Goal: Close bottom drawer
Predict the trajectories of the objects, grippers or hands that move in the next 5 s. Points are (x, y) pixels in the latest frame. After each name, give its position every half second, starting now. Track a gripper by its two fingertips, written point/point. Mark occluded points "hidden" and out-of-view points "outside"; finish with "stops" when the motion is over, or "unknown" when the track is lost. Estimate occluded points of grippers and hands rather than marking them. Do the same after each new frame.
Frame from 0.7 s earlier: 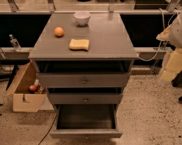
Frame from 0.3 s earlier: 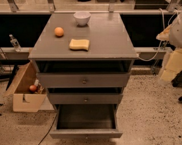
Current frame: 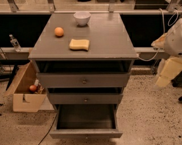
robot gripper with yellow fingers: (152, 45)/(156, 88) (146, 52)/(151, 94) (136, 65)/(140, 104) (124, 80)/(125, 116) (112, 95)/(110, 128) (113, 97)/(111, 130) (114, 104)/(112, 134) (114, 111)/(112, 139) (113, 116)/(111, 140) (109, 123)/(108, 140) (104, 137)/(104, 139)

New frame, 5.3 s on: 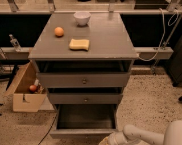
grey wooden drawer with round knob: (86, 121) (86, 121) (86, 121) (86, 121) (86, 119) (86, 117) (86, 115) (86, 114) (86, 112) (86, 111) (86, 109)
robot gripper with yellow fingers: (100, 144)/(99, 144) (99, 143)/(99, 144) (98, 141)/(98, 143) (98, 137)/(98, 138) (98, 132)/(98, 134) (97, 128)/(97, 130) (97, 126)/(97, 127) (97, 123)/(97, 125) (98, 121)/(98, 122) (97, 117)/(97, 119) (96, 114)/(96, 116)

